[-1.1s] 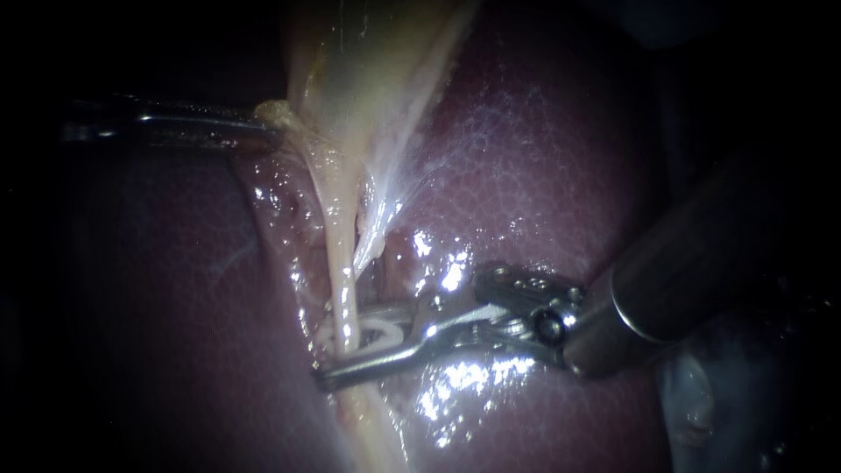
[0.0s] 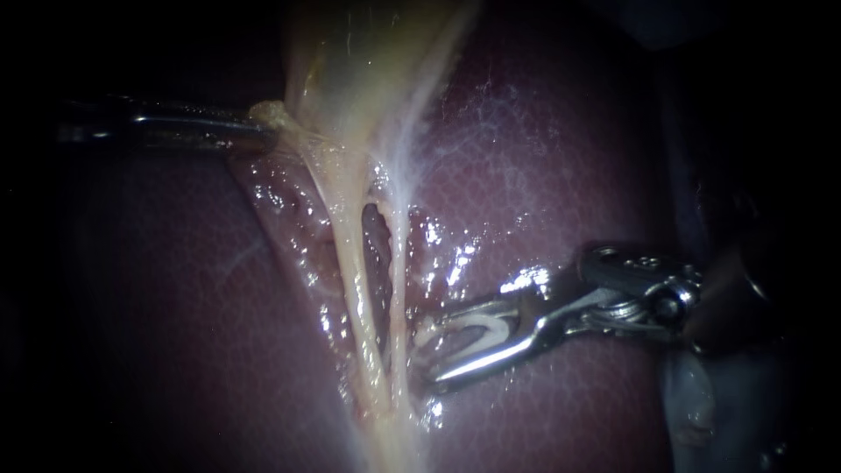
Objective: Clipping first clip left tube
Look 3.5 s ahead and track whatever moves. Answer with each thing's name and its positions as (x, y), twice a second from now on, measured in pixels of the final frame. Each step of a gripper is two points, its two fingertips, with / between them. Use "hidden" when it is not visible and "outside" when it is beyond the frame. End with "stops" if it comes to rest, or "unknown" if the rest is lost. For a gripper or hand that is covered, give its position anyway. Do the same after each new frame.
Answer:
white surgical clip: (463, 339) (452, 321) (428, 328) (406, 327) (383, 328) (356, 339) (342, 361) (354, 354)
right gripper: (422, 325)/(428, 386) (409, 301)/(411, 365) (388, 311)/(392, 373) (368, 310)/(370, 371) (345, 311)/(348, 372) (311, 323)/(319, 385) (294, 346)/(310, 410) (306, 346)/(313, 391)

